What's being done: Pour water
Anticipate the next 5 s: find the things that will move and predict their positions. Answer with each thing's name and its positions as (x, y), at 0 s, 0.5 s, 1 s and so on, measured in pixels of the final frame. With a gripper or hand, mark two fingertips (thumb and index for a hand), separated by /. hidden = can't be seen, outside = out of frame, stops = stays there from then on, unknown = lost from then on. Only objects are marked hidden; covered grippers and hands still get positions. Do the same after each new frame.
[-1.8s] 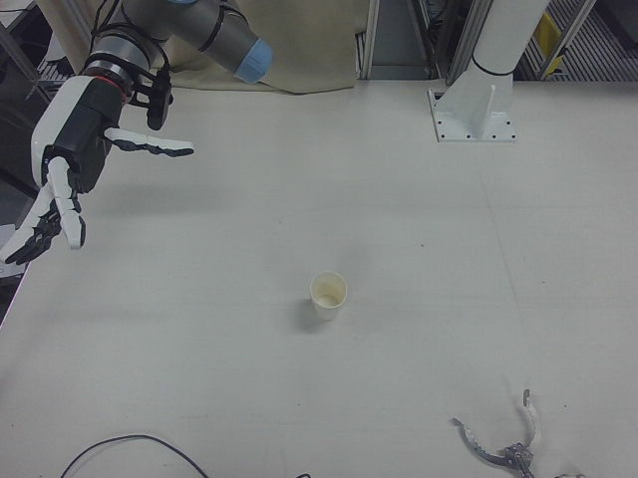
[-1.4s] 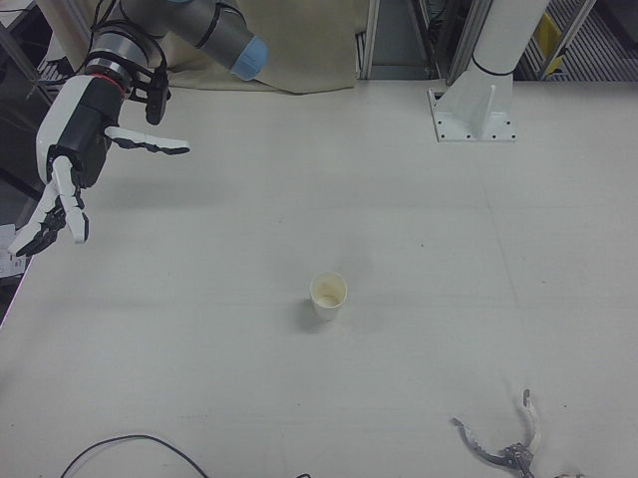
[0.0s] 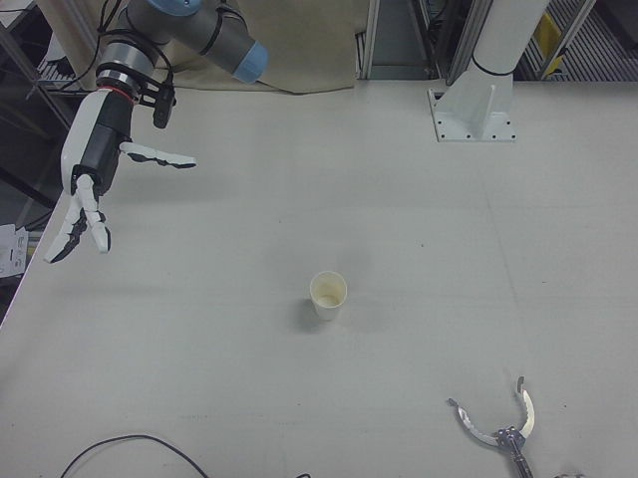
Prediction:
left robot hand: (194, 162)/(105, 251) (197, 165)/(109, 254) (200, 168)/(114, 256) (203, 171)/(119, 259) (205, 174)/(121, 262) (206, 177)/(124, 265) (208, 180)/(126, 268) (211, 182)/(132, 270) (215, 184)/(137, 272) (219, 186)/(143, 274) (224, 188)/(149, 277)
metal claw gripper: (451, 401)/(521, 378) (459, 411)/(532, 395) (468, 420)/(542, 411) (475, 429)/(551, 426) stops

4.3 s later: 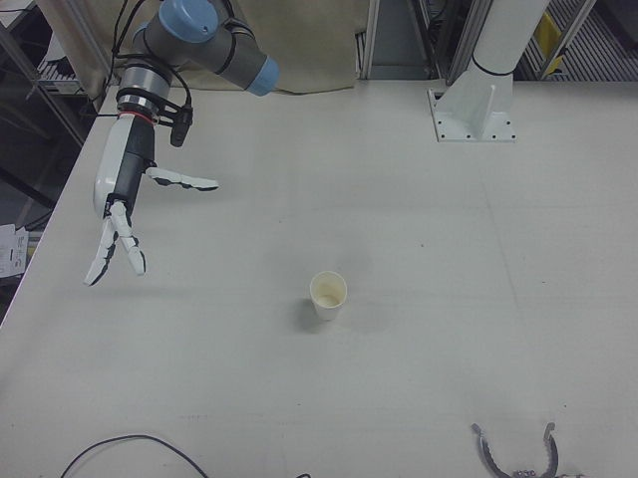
left robot hand: (217, 185)/(141, 273) (222, 187)/(146, 276) (227, 190)/(152, 279) (231, 191)/(157, 282) (234, 192)/(160, 284) (236, 193)/(163, 285) (238, 193)/(164, 286) (239, 194)/(166, 287) (245, 196)/(173, 291) (276, 215)/(211, 306) (309, 235)/(253, 322)

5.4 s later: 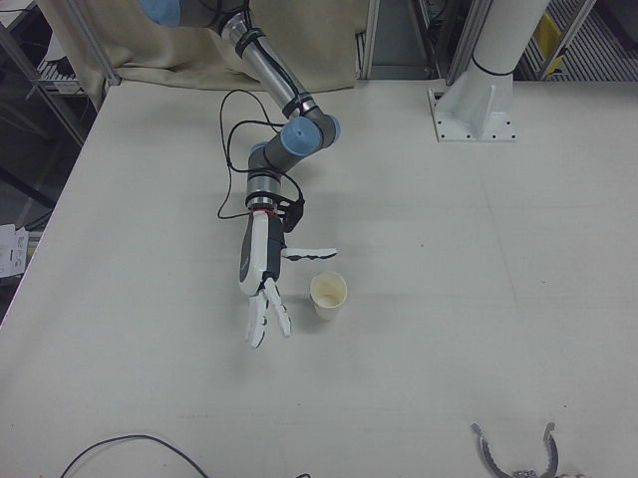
white paper cup: (328, 296) (328, 296) (328, 296) (328, 296) (328, 296) (329, 296) (334, 293) (343, 287) (355, 280) (385, 257) (414, 235)
left robot hand: (336, 252)/(287, 335) (344, 255)/(300, 332) (349, 257)/(308, 333) (352, 258)/(314, 334) (356, 261)/(320, 335) (359, 267)/(327, 336) (361, 271)/(338, 328) (362, 274)/(351, 313) (368, 274)/(367, 298) (396, 256)/(398, 277) (423, 237)/(430, 256)

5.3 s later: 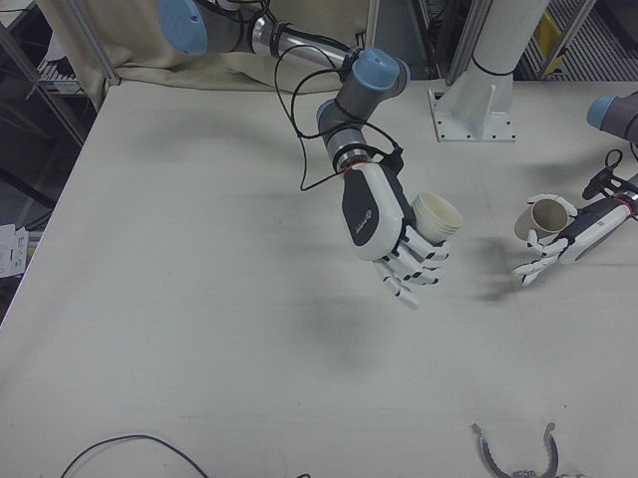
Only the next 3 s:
white paper cup: (431, 222) (511, 206) (561, 201) (575, 200) (566, 185) (483, 194) (429, 199)
beige mug: (541, 221) (539, 220) (539, 219) (547, 224) (570, 236) hidden hidden
left robot hand: (439, 227)/(448, 245) (512, 211)/(533, 231) (559, 205)/(589, 224) (576, 202)/(608, 218) (572, 186)/(601, 203) (491, 196)/(509, 221) (439, 202)/(450, 232)
right robot hand: (528, 200)/(531, 233) (526, 199)/(529, 232) (526, 199)/(529, 232) (534, 203)/(538, 237) (558, 214)/(564, 249) outside outside

